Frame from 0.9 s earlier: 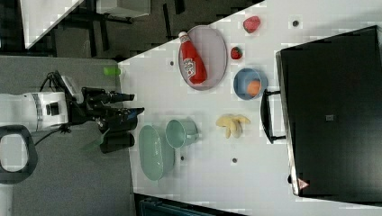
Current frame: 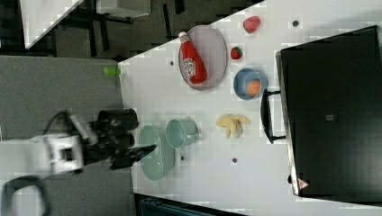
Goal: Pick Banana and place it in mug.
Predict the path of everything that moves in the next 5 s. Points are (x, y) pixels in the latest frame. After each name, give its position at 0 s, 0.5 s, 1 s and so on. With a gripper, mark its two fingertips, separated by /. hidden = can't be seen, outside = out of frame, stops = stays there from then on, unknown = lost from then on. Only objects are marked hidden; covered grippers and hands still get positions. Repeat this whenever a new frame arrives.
yellow peeled banana: (232, 124) (232, 124) (232, 124) (230, 124) (229, 125) (217, 124) (190, 129) (158, 136) (149, 143) (152, 142) (161, 134)
black robot gripper: (156, 146)/(144, 150) (206, 140)/(189, 134) (230, 136)/(214, 127) (236, 133)/(224, 128) (241, 130)/(234, 129) (229, 130)/(223, 128) (203, 136)/(198, 135) (172, 145)/(167, 143) (159, 151)/(155, 150) (161, 150)/(156, 148) (171, 143)/(166, 140)

